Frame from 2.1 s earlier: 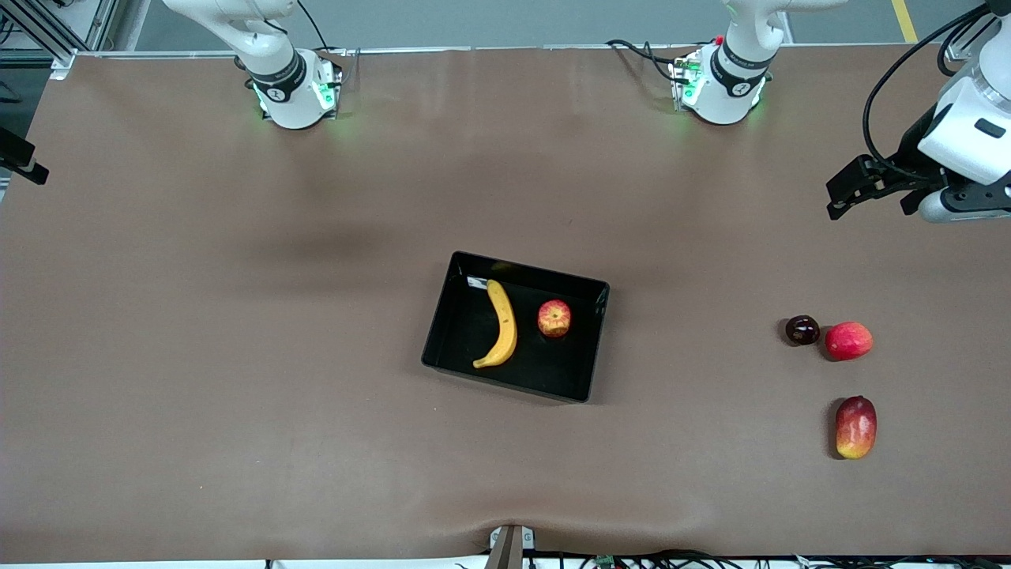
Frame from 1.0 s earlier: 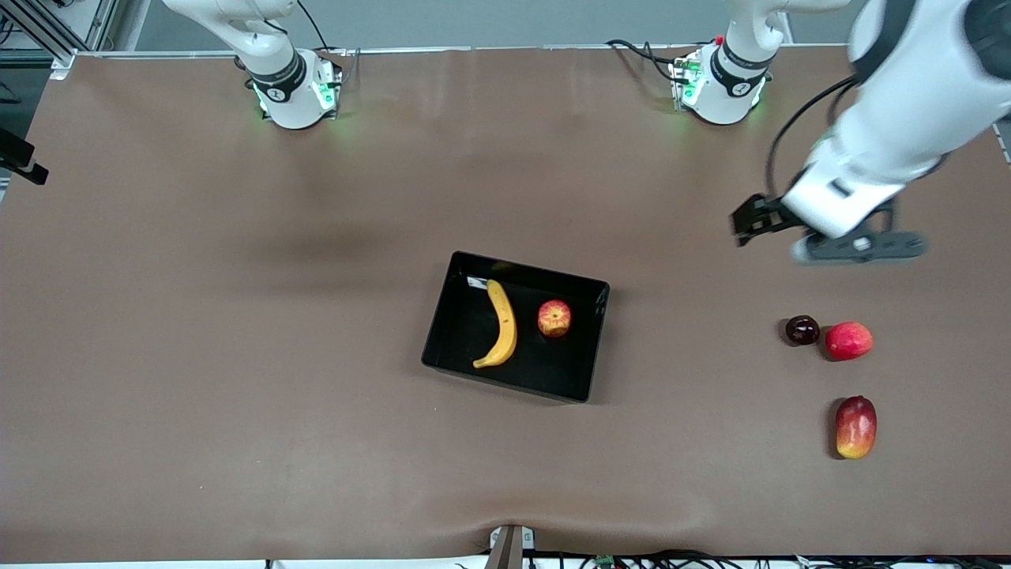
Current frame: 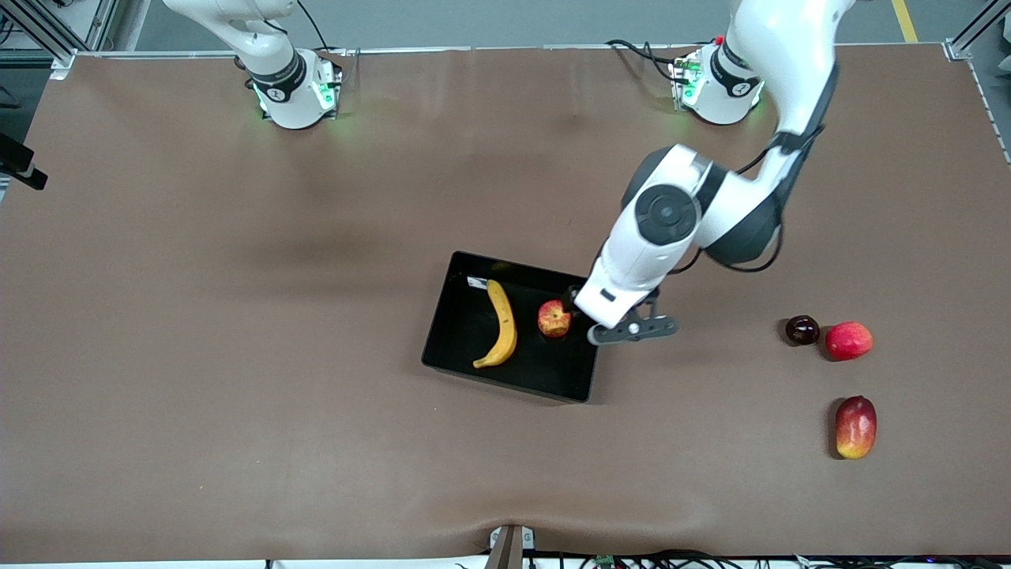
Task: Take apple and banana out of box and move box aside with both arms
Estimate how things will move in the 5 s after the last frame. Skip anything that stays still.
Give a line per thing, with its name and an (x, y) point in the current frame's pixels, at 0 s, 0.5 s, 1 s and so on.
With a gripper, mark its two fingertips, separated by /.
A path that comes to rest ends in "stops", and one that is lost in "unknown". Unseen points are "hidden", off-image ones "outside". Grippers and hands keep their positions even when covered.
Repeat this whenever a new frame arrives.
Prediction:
red-yellow apple: (554, 318) hidden hidden hidden (554, 318) (554, 318) (606, 348) (712, 354) (736, 351) (751, 356) (755, 359)
robot's left gripper: (575, 313)/(623, 308) (534, 323)/(579, 320) (530, 322)/(574, 319) (534, 322)/(577, 319) (541, 320)/(576, 318) (541, 324)/(572, 322) (582, 343)/(618, 340) (705, 351)/(743, 351) (727, 353)/(761, 351) (740, 360)/(772, 356) (743, 363)/(778, 358)
robot's right gripper: outside/(42, 184) outside/(45, 187) outside/(48, 190) outside/(53, 207) outside/(59, 214) outside/(60, 215) outside/(60, 216) (10, 223)/(73, 225) (18, 229)/(80, 231) stops

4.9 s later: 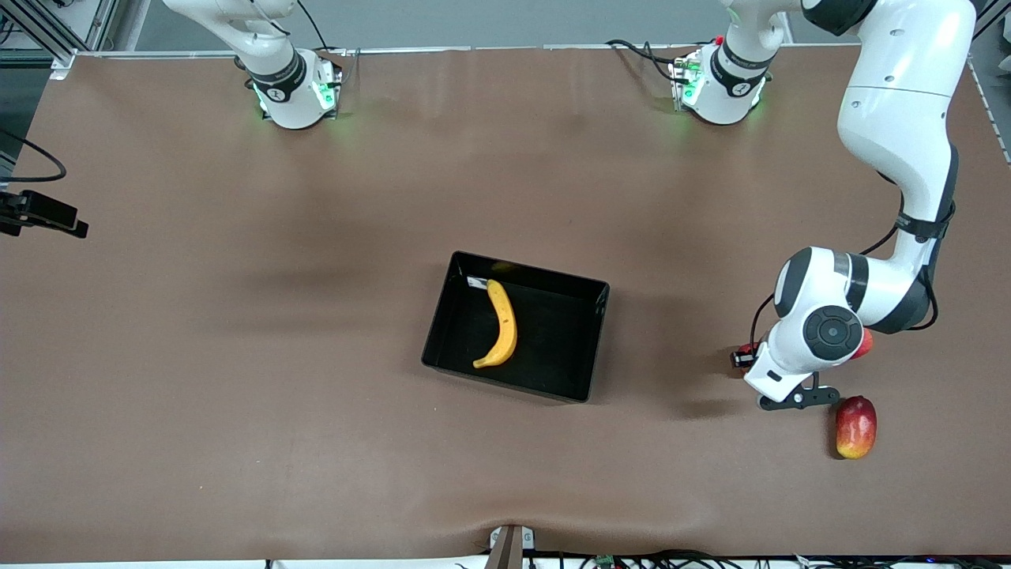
yellow banana: (499, 326) (499, 326) (499, 326) (499, 326) (499, 326) (499, 326) (499, 326) (492, 324) (493, 331) (525, 342) (630, 360)
robot's left gripper: (744, 363)/(777, 358) (742, 371)/(789, 364) (664, 342)/(715, 341) (540, 314)/(587, 317) (496, 329)/(540, 334) (481, 328)/(523, 334) (481, 327)/(521, 333) (491, 333)/(507, 335) (492, 340)/(509, 342) (526, 351)/(546, 353) (638, 370)/(660, 372)
robot's right gripper: (21, 230)/(83, 232) (22, 230)/(84, 232) (22, 229)/(84, 231) (22, 229)/(83, 231) (22, 229)/(84, 231) (28, 233)/(89, 235) (36, 237)/(95, 238) (45, 232)/(103, 233) (68, 235)/(122, 234) (173, 253)/(222, 252) (300, 288)/(349, 291)

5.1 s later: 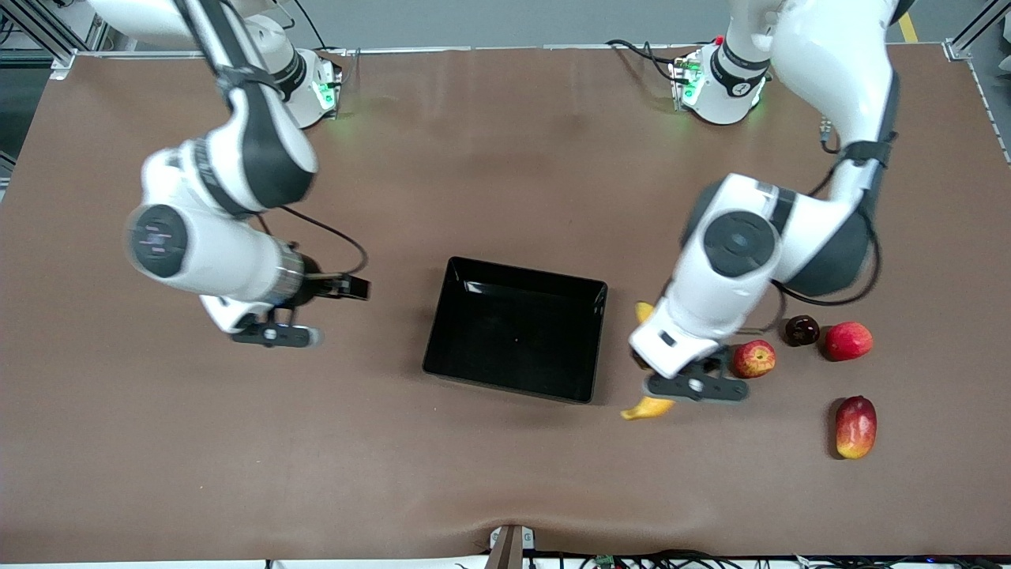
yellow banana: (652, 364) (740, 380) (793, 403) (795, 409) (790, 413) stops
black box: (515, 330) (515, 330) (515, 330) (463, 336) (403, 342) (343, 349) (261, 332) (217, 321) stops
robot's left gripper: (659, 374)/(680, 376) (772, 390)/(792, 395) (810, 417)/(829, 426) (791, 429)/(808, 438) (788, 429)/(821, 443) (804, 430)/(856, 444) (845, 393)/(906, 403) (854, 342)/(919, 347) (872, 284)/(941, 287) (869, 235)/(938, 235) (878, 232)/(947, 230)
robot's right gripper: (320, 293)/(368, 296) (399, 308)/(443, 311) (431, 316)/(450, 317) (435, 319)/(438, 320) (363, 321)/(366, 322) (267, 329)/(269, 330) (150, 327)/(152, 327) (138, 320)/(140, 320) (134, 319)/(148, 319) (74, 332)/(118, 329) (9, 318)/(65, 308)

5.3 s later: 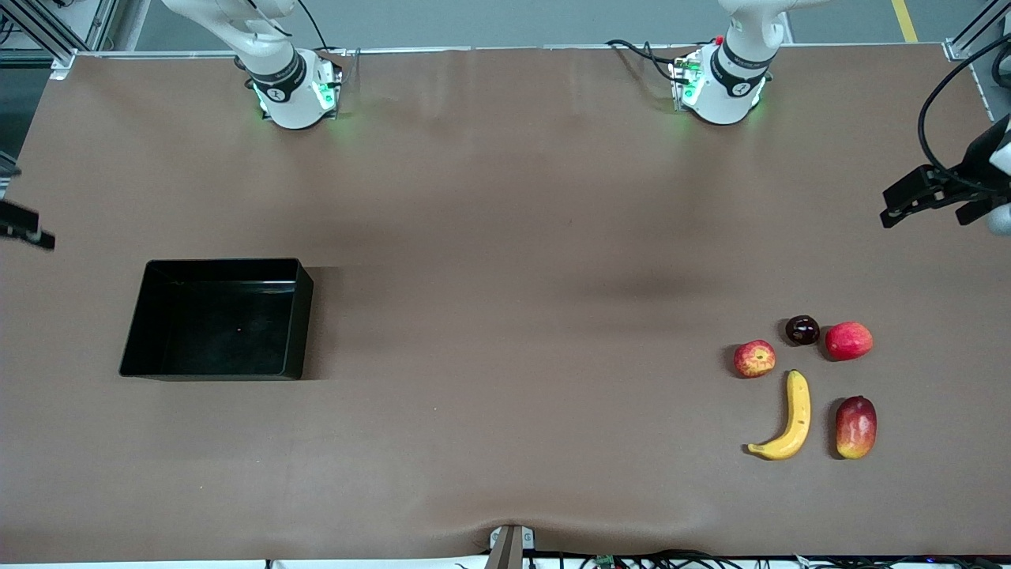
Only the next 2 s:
robot's left gripper: (885, 223)/(955, 220) (894, 200)/(966, 196) stops
robot's right gripper: outside/(51, 244) outside/(48, 160) (3, 182)/(71, 177) (5, 176)/(73, 171) outside/(51, 173)

